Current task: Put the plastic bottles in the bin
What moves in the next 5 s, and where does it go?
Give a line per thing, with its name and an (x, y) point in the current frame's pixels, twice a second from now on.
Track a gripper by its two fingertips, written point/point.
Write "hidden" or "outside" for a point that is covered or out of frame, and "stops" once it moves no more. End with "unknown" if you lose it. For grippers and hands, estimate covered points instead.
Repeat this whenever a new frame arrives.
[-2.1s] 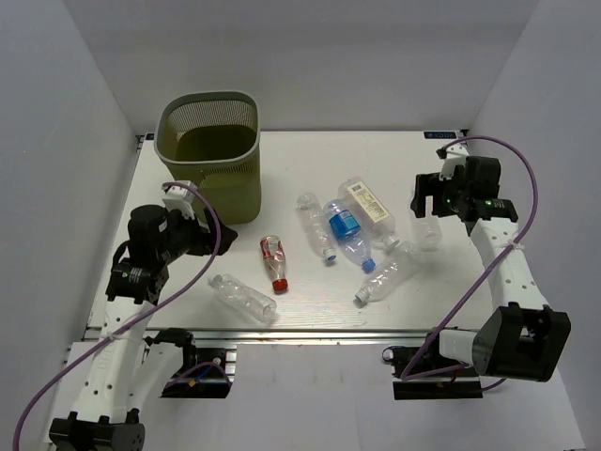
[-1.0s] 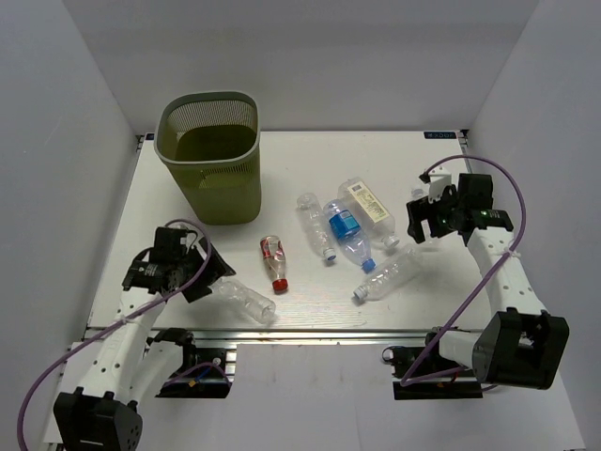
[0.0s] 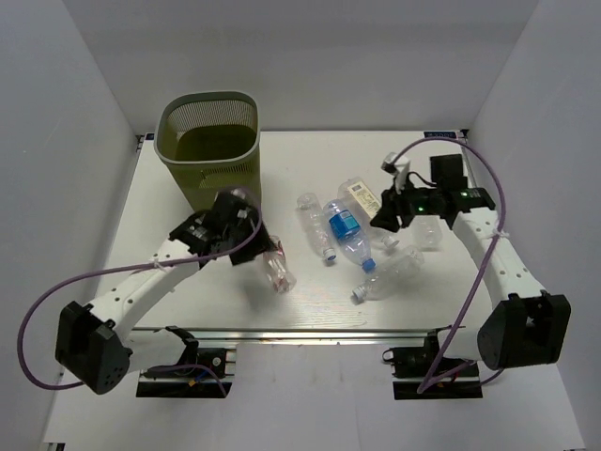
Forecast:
clear plastic bottle with white cap: (272, 263) (268, 122) (219, 128) (199, 147) hidden (224, 171) (224, 171) (224, 171) (224, 171) hidden hidden
slim clear bottle with blue-white cap: (316, 227) (316, 227) (316, 228) (312, 224) (304, 173) (292, 62) (239, 91) (221, 156) (230, 159) hidden hidden
small bottle with red cap and label: (274, 262) (274, 262) (274, 262) (274, 262) (274, 262) (274, 262) (274, 262) (273, 261) (274, 259) (279, 142) (233, 132)
robot's left gripper: (256, 257)/(276, 248) (246, 98)/(273, 90) (173, 100)/(197, 87) (189, 127)/(227, 126) (261, 230)/(288, 240) (244, 267)/(276, 267) (252, 270)/(282, 265) (255, 275)/(284, 270) (272, 263)/(291, 262) (275, 151)/(300, 149) (209, 119)/(232, 110)
robot's right gripper: (369, 223)/(376, 214) (321, 220)/(334, 209) (312, 226)/(330, 216) (301, 232)/(321, 222) (310, 207)/(322, 201) (290, 76)/(304, 64) (222, 104)/(232, 92) (230, 108)/(249, 87) (346, 155)/(350, 152) (343, 215)/(361, 202) (334, 224)/(353, 214)

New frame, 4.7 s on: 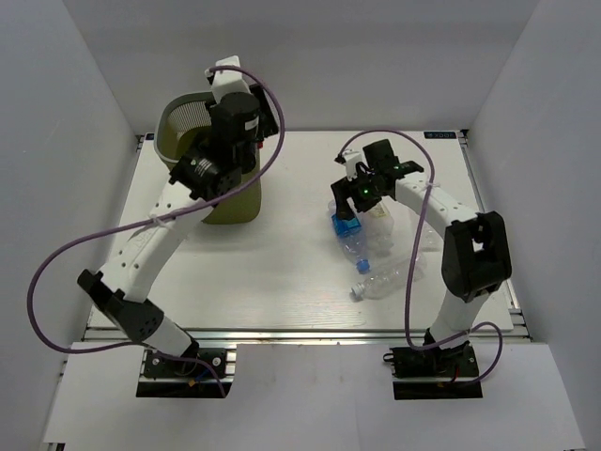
small bottle with red cap and label: (253, 115) (214, 150) hidden hidden hidden hidden hidden hidden hidden hidden hidden
bottle with blue label and cap: (349, 234) (349, 237) (344, 222) (290, 112) (216, 106) (215, 168) (215, 173) (215, 173) hidden (215, 173) (215, 173)
clear ribbed plastic bottle: (390, 276) (390, 276) (390, 276) (390, 276) (390, 276) (390, 278) (398, 280) (385, 245) (314, 120) hidden (217, 150)
robot's left gripper: (238, 116)/(264, 109) (189, 113)/(221, 100) (260, 161)/(287, 174) (285, 252)/(305, 263) (293, 275)/(313, 284) (346, 261)/(364, 281) (379, 266)/(394, 290) (367, 275)/(377, 290) (305, 157)/(328, 166) (203, 92)/(225, 87) (182, 125)/(216, 119)
robot's right gripper: (337, 218)/(354, 207) (332, 229)/(352, 218) (330, 212)/(336, 208) (300, 51)/(309, 43) (202, 101)/(211, 87) (275, 54)/(275, 54) (447, 142)/(474, 143) (421, 192)/(448, 193) (405, 211)/(429, 211) (406, 223)/(430, 223) (408, 221)/(432, 220)

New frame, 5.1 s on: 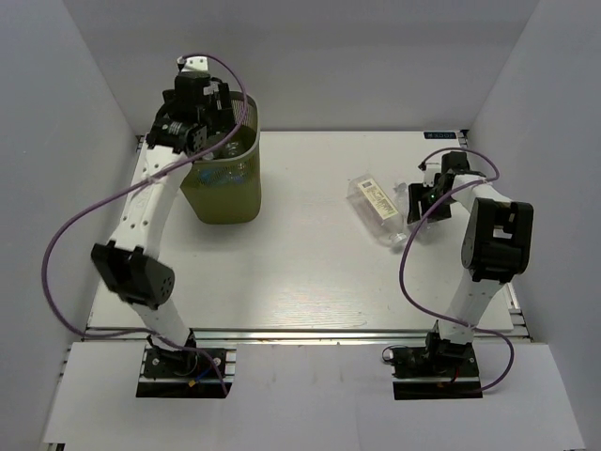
clear bottle with blue-white cap: (417, 214) (385, 141) (264, 82) (207, 130) (198, 152) stops
large square juice bottle: (377, 210) (377, 210) (377, 210) (377, 210) (377, 210) (378, 210) (381, 210) (383, 212) (388, 213) (396, 208) (398, 205)
robot's left gripper: (188, 122)/(223, 117) (274, 205)/(294, 217) (288, 263)/(308, 273) (290, 278)/(311, 287) (292, 282)/(314, 291) (289, 280)/(312, 288) stops
robot's right gripper: (409, 221)/(428, 221) (393, 138)/(403, 132) (260, 103)/(265, 88) (208, 131)/(219, 105) (319, 63)/(339, 50) (355, 201)/(375, 187) (365, 204)/(387, 190) (365, 205)/(386, 191) (374, 205)/(397, 190) (392, 229)/(415, 214) (413, 249)/(439, 236)

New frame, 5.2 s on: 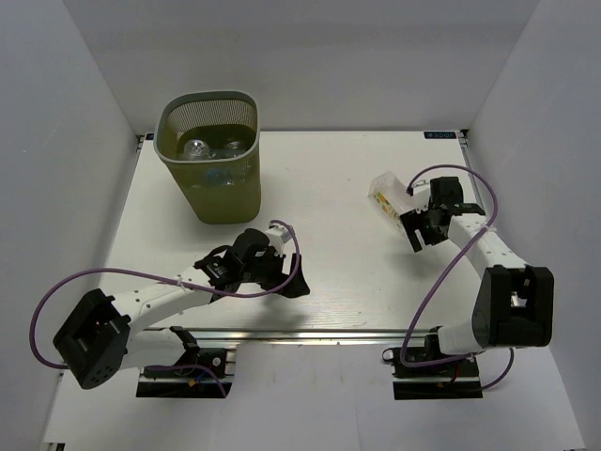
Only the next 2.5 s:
large square juice bottle: (397, 204) (397, 203) (378, 170) (312, 110) (239, 111) (217, 133)
robot's left gripper: (287, 282)/(309, 290) (286, 282)/(309, 290) (286, 281)/(308, 290) (276, 286)/(297, 294) stops
robot's right gripper: (415, 246)/(442, 235) (414, 241)/(431, 234) (410, 218)/(422, 210) (351, 122)/(361, 108) (274, 139)/(280, 123) (273, 134)/(291, 106)

